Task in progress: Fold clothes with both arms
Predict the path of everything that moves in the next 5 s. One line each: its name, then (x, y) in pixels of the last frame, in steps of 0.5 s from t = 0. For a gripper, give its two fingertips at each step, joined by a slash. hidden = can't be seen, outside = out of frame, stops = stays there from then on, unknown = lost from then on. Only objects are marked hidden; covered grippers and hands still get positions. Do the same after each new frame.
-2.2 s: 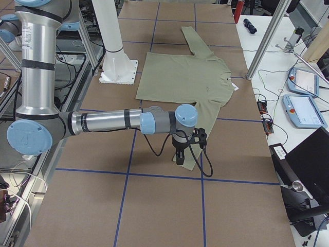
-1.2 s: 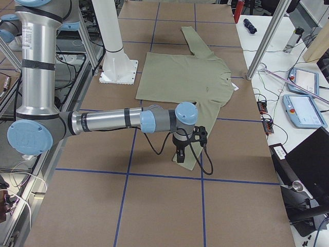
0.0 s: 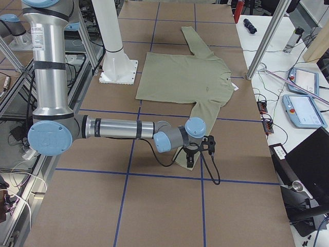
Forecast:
robot's left gripper: outside outside outside outside outside outside outside outside outside outside/(189, 0) (192, 4)/(190, 8)
robot's right gripper: (189, 149)/(189, 165) (191, 154)/(190, 167) (189, 158)/(188, 170) (191, 159)/(190, 170) (190, 162)/(189, 172) (190, 166)/(190, 171) (193, 160)/(193, 161) (191, 125)/(191, 126) (191, 89)/(191, 89) (199, 65)/(199, 65) (200, 60)/(200, 61)

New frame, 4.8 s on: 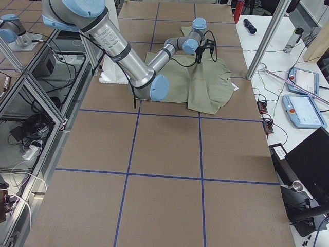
robot's left gripper: (192, 1)/(189, 4) (192, 11)/(191, 14) (192, 13)/(191, 16) (192, 13)/(192, 16) (192, 16)/(192, 20) (192, 21)/(191, 24) (191, 24)/(191, 27) (191, 27)/(190, 29) stops
robot's right gripper: (199, 61)/(199, 61) (200, 58)/(200, 58) (200, 54)/(199, 54) (198, 52)/(198, 52) (197, 46)/(195, 52) (199, 53)/(196, 63) (201, 67)/(198, 78) stops

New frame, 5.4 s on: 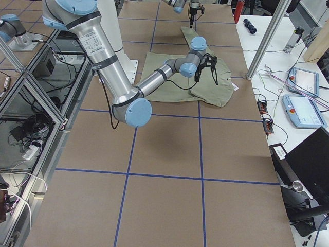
robot's left gripper: (191, 27)/(190, 29) (190, 27)/(190, 29) (190, 27)/(190, 29) (190, 27)/(190, 29) (190, 28)/(190, 29) (192, 28)/(192, 28) (197, 31)/(197, 31) (198, 48)/(198, 48) (198, 73)/(198, 73) (200, 84)/(200, 84) (200, 81)/(202, 82)
robot's right gripper: (200, 70)/(198, 81) (200, 69)/(198, 81) (200, 69)/(198, 80) (200, 68)/(197, 80) (200, 68)/(197, 80) (200, 69)/(197, 81) (202, 83)/(200, 96) (201, 100)/(200, 114) (201, 106)/(200, 120) (200, 107)/(200, 121) (198, 104)/(197, 118)

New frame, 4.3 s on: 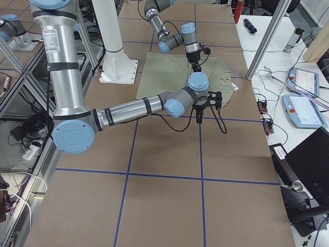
robot's left gripper: (199, 82)/(199, 82) (201, 84)/(202, 84) (195, 70)/(198, 71) (189, 50)/(189, 51) (189, 46)/(189, 47) (188, 46)/(189, 47) (188, 46)/(189, 47) (188, 46)/(189, 47) (188, 46)/(189, 48) (184, 46)/(186, 48) (164, 47)/(166, 49)
robot's right gripper: (201, 106)/(200, 121) (200, 106)/(199, 121) (191, 97)/(188, 109) (168, 84)/(163, 95) (148, 87)/(142, 96) (145, 91)/(138, 99) (144, 93)/(138, 101) (142, 93)/(136, 100) (140, 95)/(137, 99) (138, 94)/(138, 95) (138, 92)/(138, 92)

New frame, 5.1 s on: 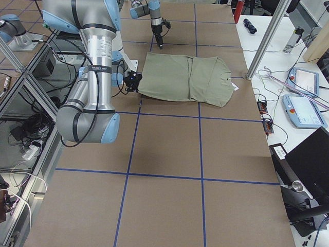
olive green long-sleeve shirt: (186, 79) (186, 79) (186, 79) (188, 79) (190, 79) (193, 79) (200, 79) (204, 79) (207, 80) stops
robot's left gripper: (160, 47)/(162, 50) (149, 51)/(152, 54) (149, 52)/(151, 56) (149, 54)/(151, 56) (153, 52)/(153, 52) (180, 44)/(180, 44) (202, 42)/(202, 42) (215, 45)/(215, 45) (218, 47)/(218, 47) (218, 49)/(218, 49) (217, 51)/(217, 52)
robot's right gripper: (138, 92)/(138, 92) (138, 92)/(138, 92) (138, 92)/(138, 93) (138, 92)/(138, 93) (142, 90)/(142, 91) (168, 82)/(168, 83) (201, 85)/(200, 86) (220, 93)/(219, 93) (223, 97)/(223, 98) (223, 100)/(222, 100) (224, 101)/(223, 102)

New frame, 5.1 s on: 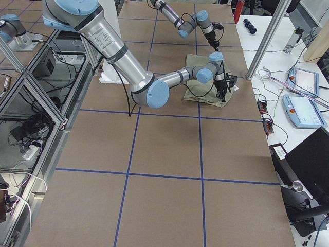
olive green long-sleeve shirt: (208, 80) (208, 80) (208, 80) (208, 80) (208, 80) (208, 80) (208, 80) (200, 85) (185, 88) (168, 92) (157, 95)
robot's left gripper: (217, 52)/(217, 52) (215, 51)/(219, 52) (216, 50)/(220, 51) (216, 49)/(220, 50) (215, 49)/(219, 50) (215, 49)/(219, 50) (215, 49)/(219, 50) (215, 49)/(219, 50) (206, 50)/(209, 50) (194, 55)/(197, 55) (181, 59)/(184, 59)
robot's right gripper: (223, 101)/(223, 102) (222, 103)/(222, 104) (225, 98)/(223, 104) (209, 92)/(204, 102) (192, 93)/(186, 102) (189, 97)/(185, 103) (185, 100)/(185, 100) (175, 99)/(175, 100) (146, 94)/(146, 95) (117, 89)/(117, 90) (119, 87)/(114, 93)

